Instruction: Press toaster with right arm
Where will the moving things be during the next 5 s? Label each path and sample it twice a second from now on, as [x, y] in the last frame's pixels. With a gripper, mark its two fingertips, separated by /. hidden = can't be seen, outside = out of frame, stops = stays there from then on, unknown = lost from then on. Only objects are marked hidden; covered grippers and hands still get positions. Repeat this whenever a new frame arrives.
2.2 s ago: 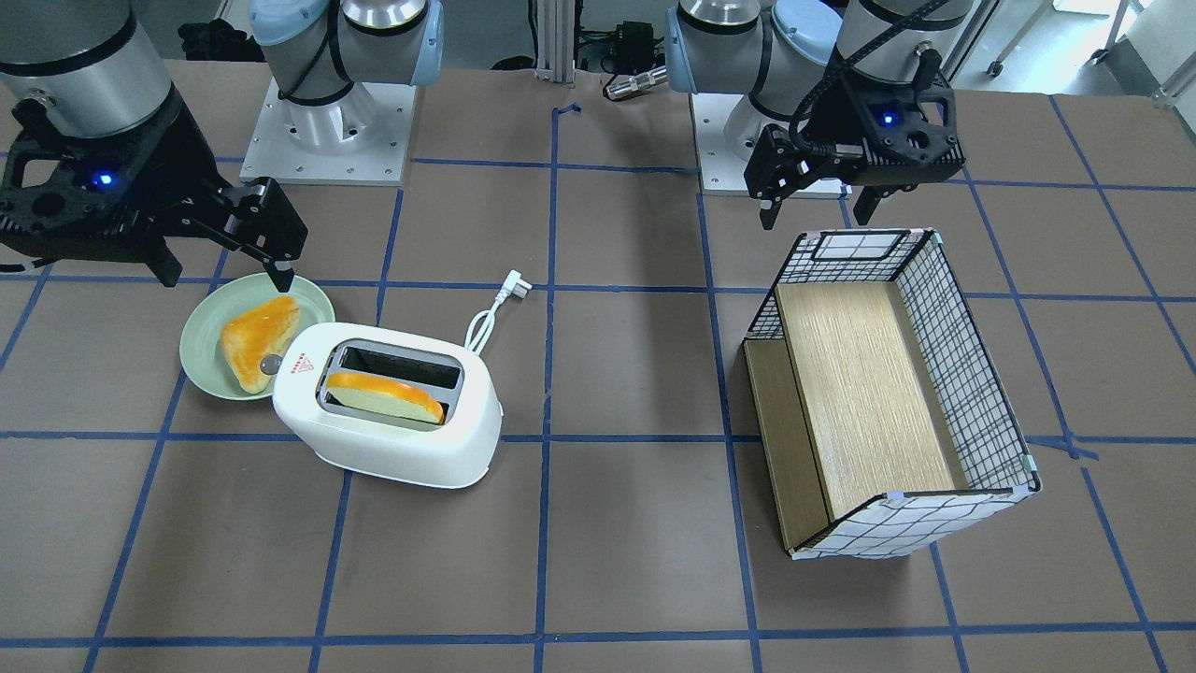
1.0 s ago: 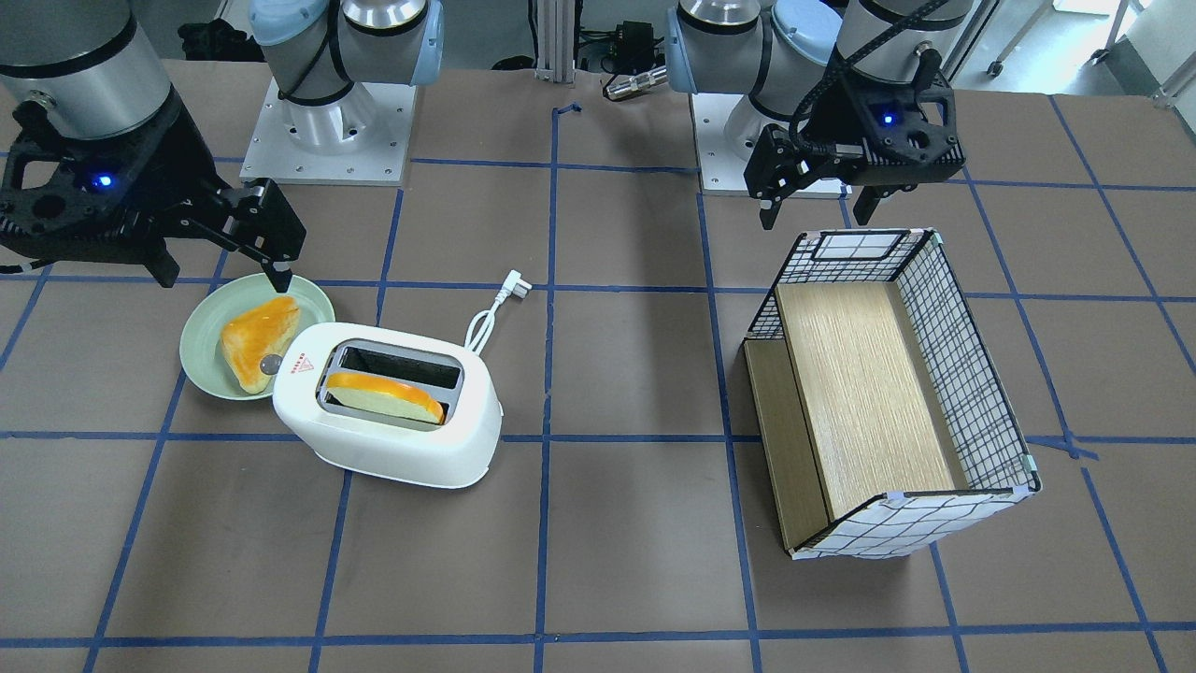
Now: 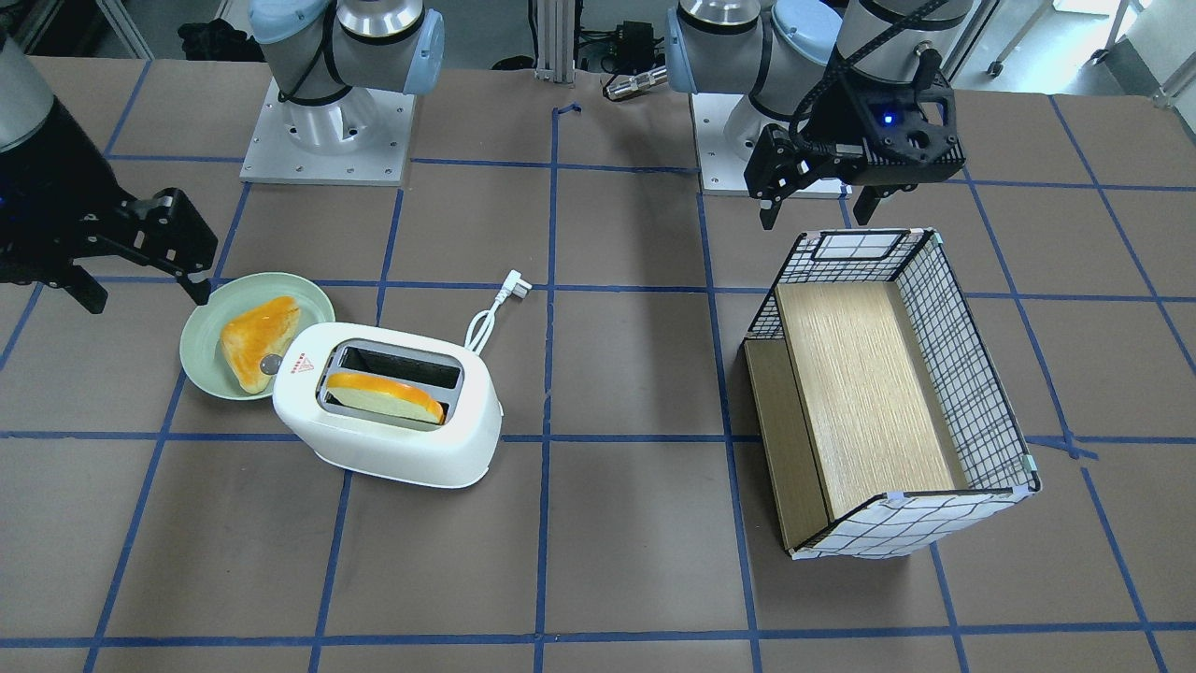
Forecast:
robot's right gripper: [207, 294]/[102, 302] [172, 334]/[147, 339] [188, 359]/[179, 363] [227, 362]/[227, 362] [251, 347]/[251, 347] [254, 343]/[254, 343] [261, 353]/[260, 353] [264, 363]/[264, 363] [271, 366]/[270, 366] stops

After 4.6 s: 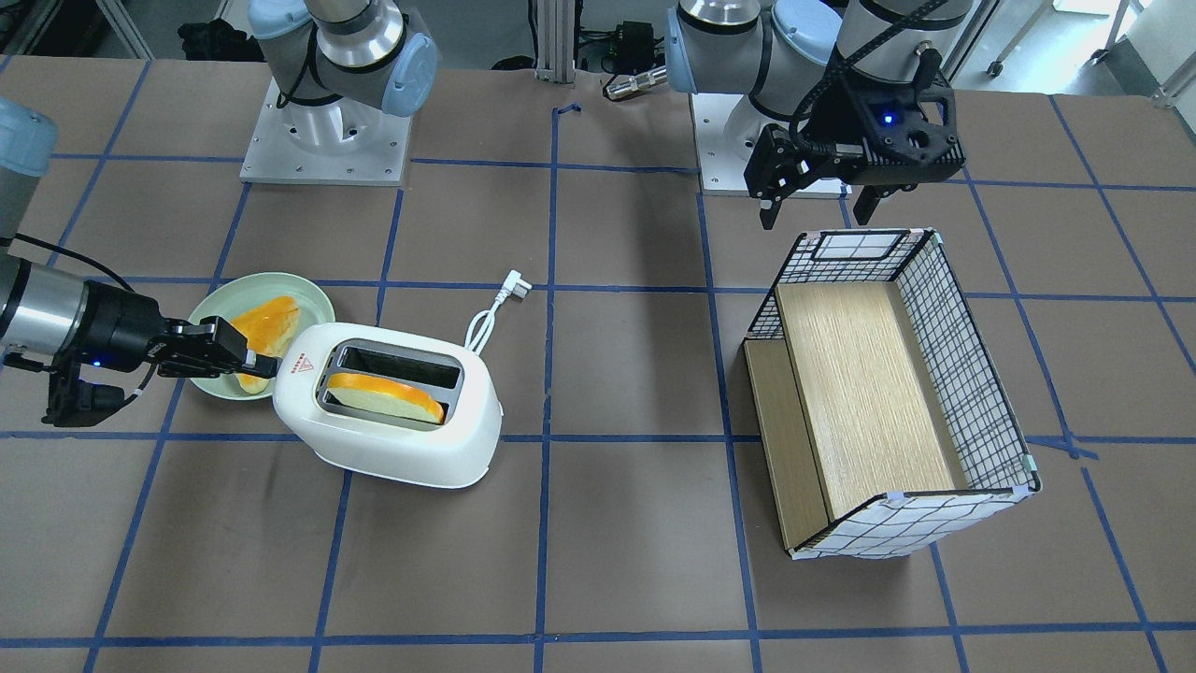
robot's right gripper: [274, 369]/[273, 369] [276, 373]/[276, 374] [281, 376]/[281, 376] [284, 378]/[284, 378] [256, 372]/[255, 372] [168, 332]/[157, 331] [68, 295]/outside [107, 293]/[15, 272] [236, 301]/[139, 281] [276, 303]/[181, 283] [286, 299]/[184, 290]

